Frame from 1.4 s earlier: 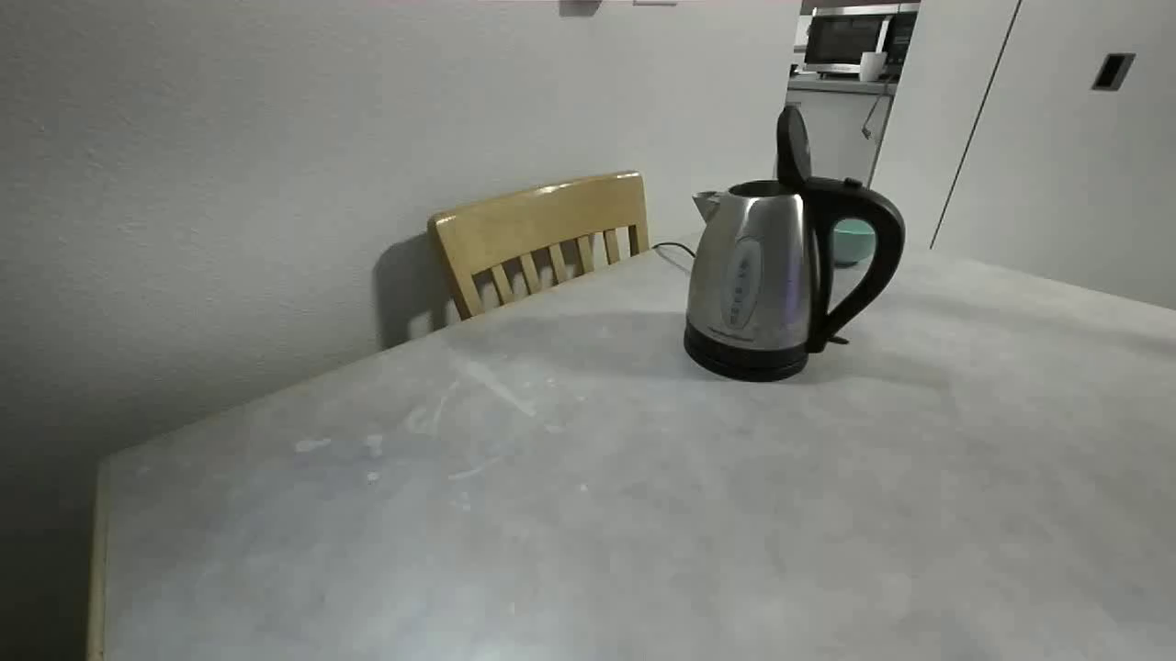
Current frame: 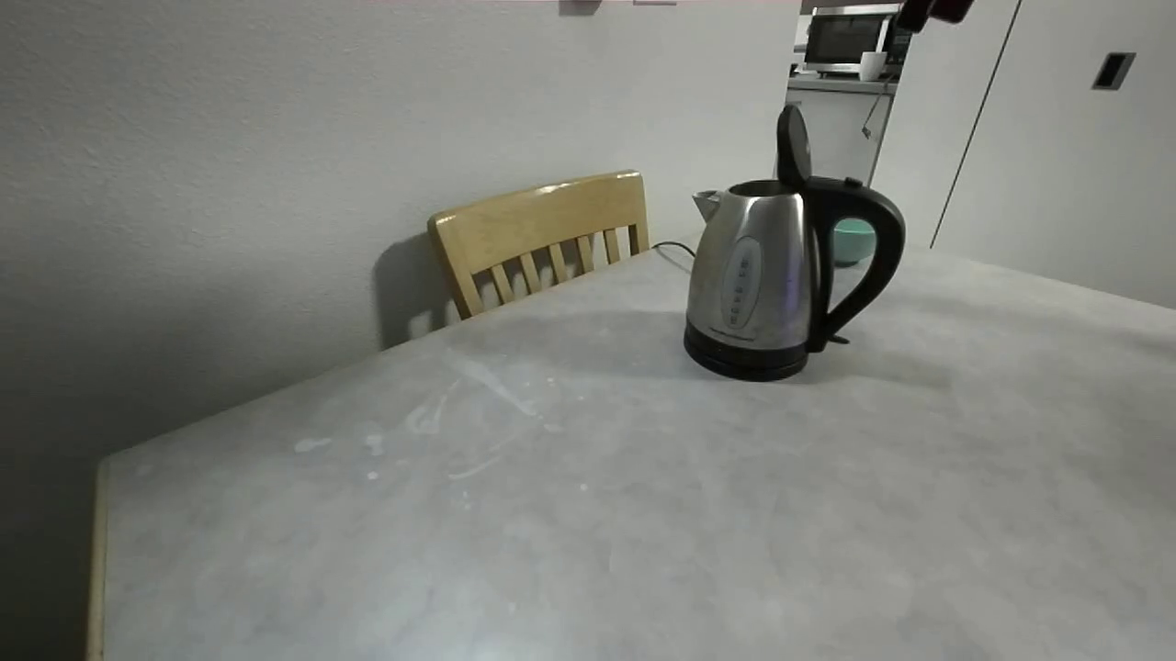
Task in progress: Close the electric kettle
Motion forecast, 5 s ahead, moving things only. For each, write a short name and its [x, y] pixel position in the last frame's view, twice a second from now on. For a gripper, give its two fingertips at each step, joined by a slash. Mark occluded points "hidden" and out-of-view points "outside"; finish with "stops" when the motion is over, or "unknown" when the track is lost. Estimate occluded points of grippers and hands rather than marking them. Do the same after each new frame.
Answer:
black kettle lid: [792, 147] [792, 147] [792, 147] [792, 147] [791, 149] [781, 162] [771, 175] [763, 185] stops
black robot gripper: [906, 29]/[944, 20] [828, 58]/[843, 60] [793, 62]/[802, 65] [796, 66]/[803, 69] [787, 106]/[796, 110] [777, 131]/[786, 135] [767, 156]/[776, 160] [758, 170]/[767, 174] [753, 140]/[763, 144] [749, 110]/[758, 114] [744, 89]/[754, 92]

